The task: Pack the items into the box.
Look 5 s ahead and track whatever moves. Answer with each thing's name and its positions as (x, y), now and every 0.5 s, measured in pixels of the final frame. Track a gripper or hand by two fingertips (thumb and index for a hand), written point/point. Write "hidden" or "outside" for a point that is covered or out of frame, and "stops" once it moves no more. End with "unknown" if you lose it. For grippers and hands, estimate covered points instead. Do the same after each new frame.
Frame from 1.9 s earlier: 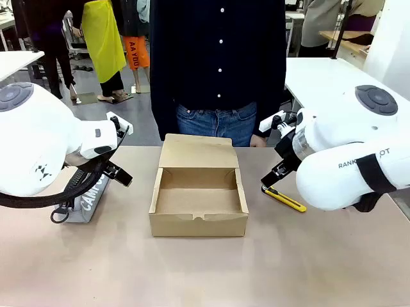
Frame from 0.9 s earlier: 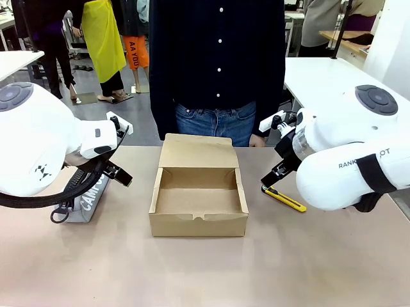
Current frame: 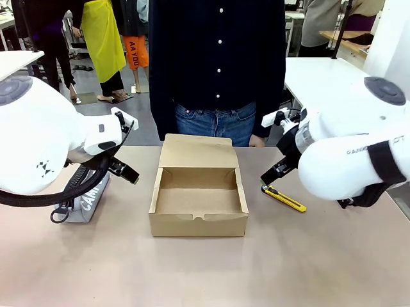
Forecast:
hand on the right: (250, 149)/(256, 155) (250, 149)/(256, 155) (250, 149)/(256, 155) (250, 136)/(258, 141) (294, 127)/(306, 132) (303, 137)/(325, 149) (305, 138)/(330, 152) (305, 139)/(329, 152) (304, 138)/(327, 151) stops
robot's left gripper: (137, 181)/(115, 167) (119, 153)/(90, 154) (31, 106)/(30, 135) outside outside/(7, 144) outside/(3, 145) stops
robot's right gripper: (286, 169)/(263, 181) (320, 158)/(300, 165) (389, 161)/(388, 141) outside outside outside outside outside (376, 147)/(352, 138) (367, 149)/(339, 146) (369, 160)/(340, 159)

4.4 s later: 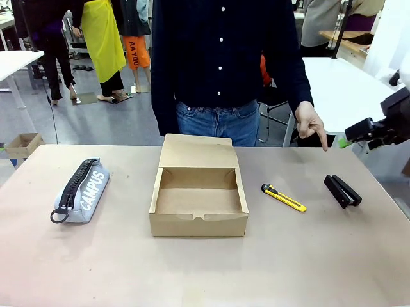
black stapler: (343, 191) (343, 191) (343, 191) (343, 191) (343, 191) (343, 191) (341, 191) (340, 191) (344, 175) (373, 155) (332, 160)
hand on the left: (176, 149)/(172, 157) (177, 149)/(172, 157) (177, 149)/(173, 157) (178, 149)/(174, 157) (183, 149)/(178, 157) (187, 149)/(183, 157) (185, 149)/(181, 157) (171, 152)/(167, 160) (163, 156)/(157, 164) (161, 157)/(155, 164) outside
hand on the right: (302, 137)/(326, 150) (302, 138)/(325, 151) (301, 138)/(325, 152) (301, 139)/(324, 153) (301, 141)/(324, 155) (302, 142)/(323, 157) (291, 139)/(307, 152) (263, 142)/(271, 149) (248, 147)/(254, 151) (242, 150)/(248, 155) outside
robot's right gripper: (367, 149)/(339, 145) (369, 155)/(340, 154) (364, 178)/(336, 179) (353, 188)/(327, 190) (354, 190)/(327, 192) (353, 193)/(327, 195) (349, 194)/(330, 196) (345, 193)/(333, 194) (346, 184)/(334, 184) (385, 153)/(371, 151) (376, 151)/(363, 151)

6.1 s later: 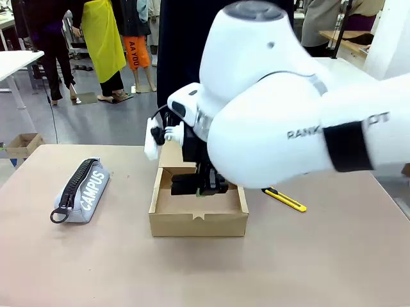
black stapler: (198, 184) (197, 187) (195, 190) (195, 195) (195, 203) (195, 211) stops
hand on the right: outside outside outside outside outside (257, 148)/(261, 155) (256, 149)/(261, 155) (255, 150)/(260, 156) (255, 150)/(260, 156) (252, 147)/(258, 153) (261, 136)/(268, 148)
robot's right gripper: (200, 178)/(201, 192) (201, 177)/(202, 191) (200, 181)/(199, 193) (197, 179)/(195, 202) (197, 179)/(195, 200) (199, 171)/(197, 195) (290, 157)/(278, 167) (387, 189)/(373, 175) (388, 193)/(386, 163) (390, 196)/(384, 169) (391, 196)/(385, 169)

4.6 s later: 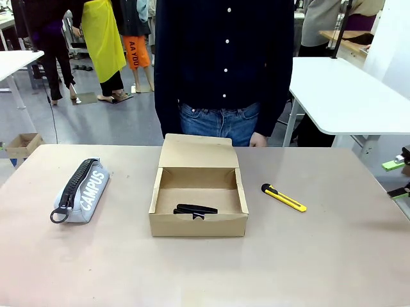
hand on the right: (251, 146)/(258, 152) (263, 134)/(271, 147) (260, 144)/(271, 161) (259, 144)/(273, 162) (259, 144)/(273, 161) (258, 144)/(272, 162) (257, 143)/(271, 162) (255, 143)/(270, 162) (254, 143)/(269, 162) stops
robot's right gripper: (390, 196)/(385, 169) (391, 196)/(385, 169) (391, 196)/(385, 169) (391, 196)/(385, 169) (374, 178)/(365, 156) (332, 154)/(309, 154) (327, 139)/(300, 153) (324, 138)/(298, 151) (310, 150)/(287, 166) (295, 178)/(278, 196) (290, 188)/(277, 206)

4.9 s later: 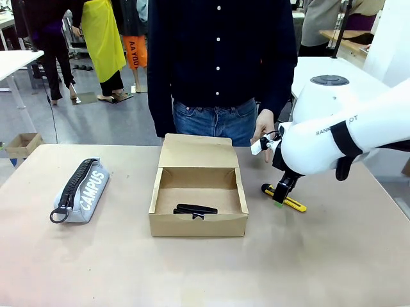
yellow utility knife: (284, 198) (284, 198) (284, 198) (283, 198) (283, 199) (285, 199) (311, 177) (314, 173) (299, 159) (219, 160) (193, 181)
hand on the left: (174, 150)/(169, 157) (172, 150)/(168, 158) (170, 151)/(165, 158) (167, 152)/(162, 160) (162, 154)/(156, 161) (160, 155)/(155, 163) (162, 155)/(156, 163) (165, 154)/(160, 162) (170, 152)/(166, 160) (181, 150)/(176, 158) outside
hand on the right: (252, 142)/(267, 162) (252, 143)/(266, 162) (252, 143)/(266, 162) (250, 143)/(265, 161) (249, 129)/(248, 136) (248, 140)/(251, 144) (244, 146)/(250, 151) (241, 147)/(247, 152) (248, 146)/(254, 151) (254, 149)/(259, 155) (261, 150)/(266, 156)
robot's right gripper: (291, 188)/(277, 205) (288, 190)/(277, 206) (286, 193)/(276, 208) (284, 196)/(277, 206) (281, 199)/(278, 203) (282, 199)/(279, 203) (310, 172)/(305, 177) (309, 175)/(305, 179) (294, 156)/(290, 162) (205, 159)/(205, 167) (192, 178)/(192, 186)

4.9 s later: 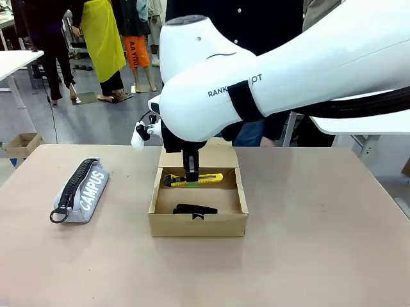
yellow utility knife: (193, 180) (195, 185) (198, 195) (199, 201) stops
hand on the left: outside outside outside outside (177, 152)/(173, 159) (176, 152)/(172, 160) (176, 152)/(171, 160) (175, 152)/(171, 160) outside outside (193, 166)/(181, 182)
hand on the right: (261, 150)/(265, 156) (262, 150)/(267, 157) (255, 150)/(259, 156) (251, 149)/(256, 156) (253, 150)/(257, 156) (252, 150)/(257, 156) (251, 150)/(256, 156) (248, 149)/(254, 156) outside outside (202, 163)/(211, 180)
robot's right gripper: (191, 177)/(192, 185) (193, 179)/(193, 187) (195, 173)/(195, 189) (200, 162)/(199, 184) (261, 165)/(253, 176) (321, 195)/(320, 181) (314, 193)/(313, 180) stops

